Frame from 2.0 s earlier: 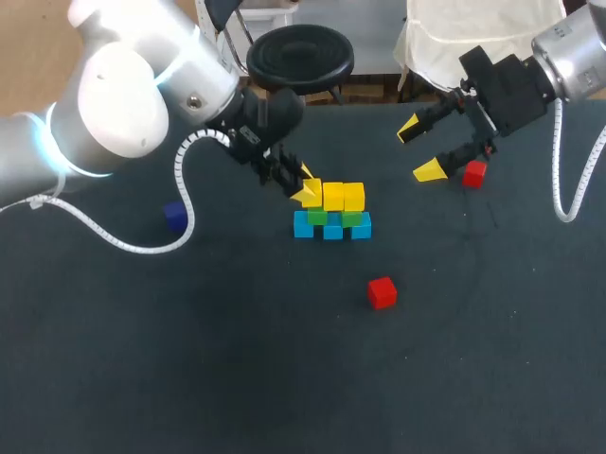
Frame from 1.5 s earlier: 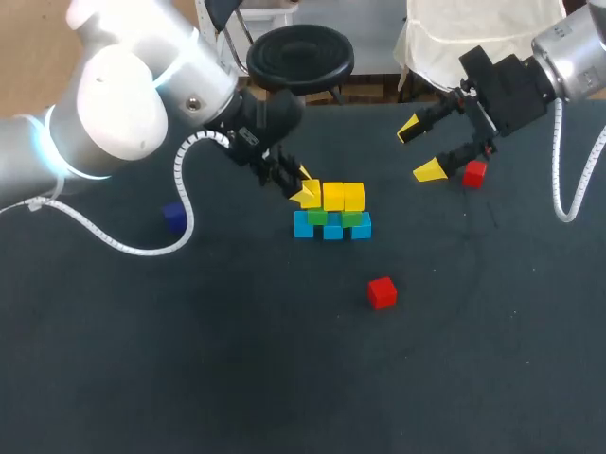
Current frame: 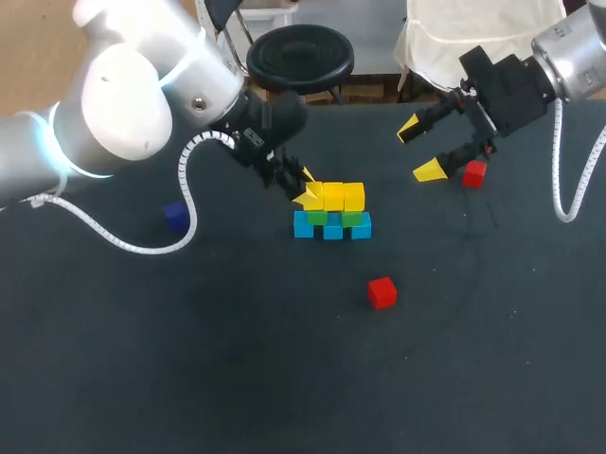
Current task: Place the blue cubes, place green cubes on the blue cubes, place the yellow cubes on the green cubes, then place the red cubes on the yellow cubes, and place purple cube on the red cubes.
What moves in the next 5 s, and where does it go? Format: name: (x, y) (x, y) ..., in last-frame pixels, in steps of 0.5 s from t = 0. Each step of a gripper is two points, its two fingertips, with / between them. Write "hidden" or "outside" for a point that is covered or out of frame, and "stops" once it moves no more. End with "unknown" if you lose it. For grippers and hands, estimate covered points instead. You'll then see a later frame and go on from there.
robot's left gripper: (311, 187)/(312, 199) (310, 188)/(311, 200) (310, 188)/(311, 200) (310, 188)/(311, 200) (310, 185)/(312, 207) (312, 169)/(314, 205) (303, 160)/(304, 198) (283, 149)/(287, 186) (267, 141)/(268, 178) stops
robot's right gripper: (416, 175)/(401, 139) (416, 175)/(401, 139) (416, 175)/(401, 139) (416, 175)/(401, 139) (416, 175)/(401, 139) (416, 175)/(401, 139) (416, 175)/(401, 139) (416, 175)/(401, 139) (416, 175)/(401, 139) (450, 169)/(438, 135) (481, 172)/(471, 142)

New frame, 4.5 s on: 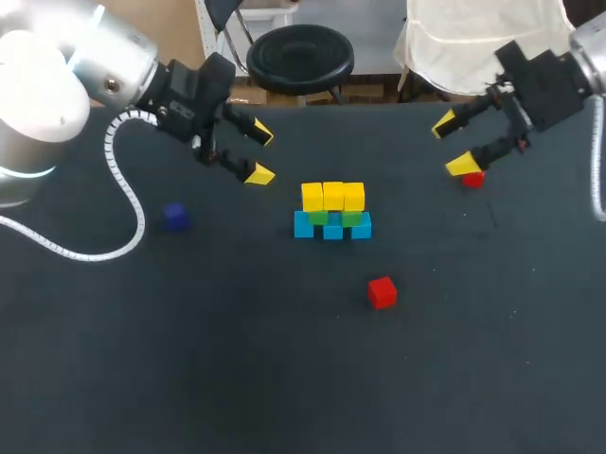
red cube: (474, 174) (474, 174) (474, 174) (474, 174) (474, 174) (474, 174) (474, 174) (474, 170) (467, 154) (462, 143) (441, 145)
robot's right gripper: (450, 169)/(438, 135) (481, 172)/(471, 142) (500, 170)/(493, 139) (486, 179)/(485, 152) (494, 178)/(495, 148) (483, 184)/(485, 155) (476, 185)/(476, 161) (475, 176)/(475, 167) (472, 155)/(470, 145) (464, 146)/(461, 135) (459, 149)/(456, 138)

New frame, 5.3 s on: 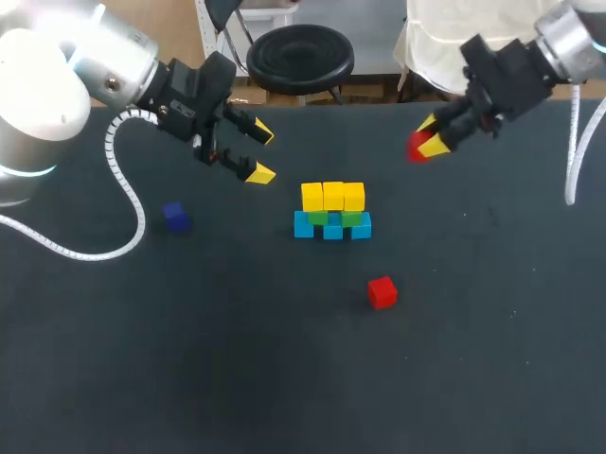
red cube: (419, 147) (393, 159) (387, 159) (363, 160) (366, 190) (358, 197) (354, 192) (352, 189) (350, 186) stops
robot's right gripper: (424, 151)/(421, 139) (396, 163)/(393, 150) (390, 163)/(388, 150) (363, 167)/(363, 154) (368, 196)/(368, 183) (360, 202)/(360, 189) (356, 197)/(355, 184) (351, 192)/(349, 180) (351, 193)/(350, 181) (349, 188)/(347, 176) (349, 187)/(347, 175)

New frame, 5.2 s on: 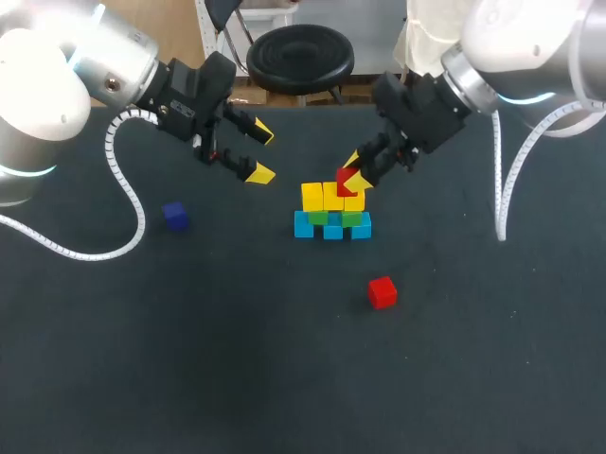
robot's right gripper: (349, 187)/(347, 175) (347, 186)/(346, 173) (349, 193)/(346, 160) (371, 183)/(371, 158) (369, 182)/(369, 182) (366, 182)/(366, 182) (363, 178)/(363, 178) (369, 178)/(369, 178) (363, 180)/(363, 180) (372, 179)/(372, 167) (385, 194)/(384, 156)

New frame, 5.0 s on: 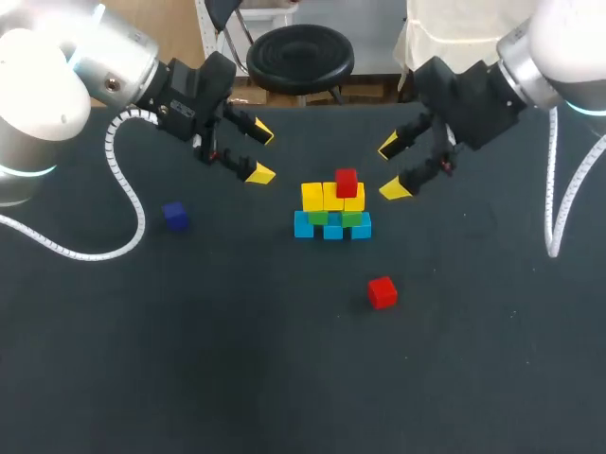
red cube: (382, 293) (382, 293) (382, 293) (382, 293) (382, 293) (382, 293) (382, 293) (382, 293) (376, 293) (369, 293) (343, 291)
robot's right gripper: (385, 193)/(384, 156) (396, 231)/(387, 193) (402, 242)/(394, 202) (391, 308)/(369, 269) (414, 330)/(394, 285) (413, 328)/(399, 282) (419, 308)/(399, 261) (403, 316)/(382, 271) (393, 312)/(375, 273) (382, 299)/(376, 283) (348, 300)/(346, 284)

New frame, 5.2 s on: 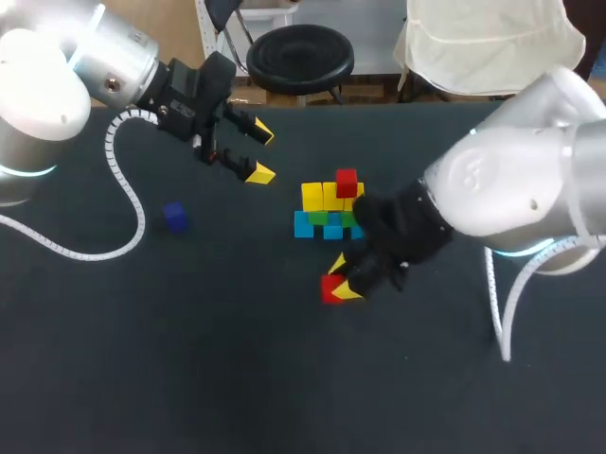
red cube: (332, 289) (321, 279) (316, 286) (312, 292) stops
robot's right gripper: (338, 294)/(336, 278) (326, 282)/(324, 268) (319, 290)/(318, 275) (318, 294)/(318, 263) (370, 283)/(371, 236) (441, 248)/(441, 193) (474, 222)/(465, 176) (478, 186)/(470, 138) (462, 171)/(449, 127) (454, 160)/(442, 122) (453, 160)/(442, 122)

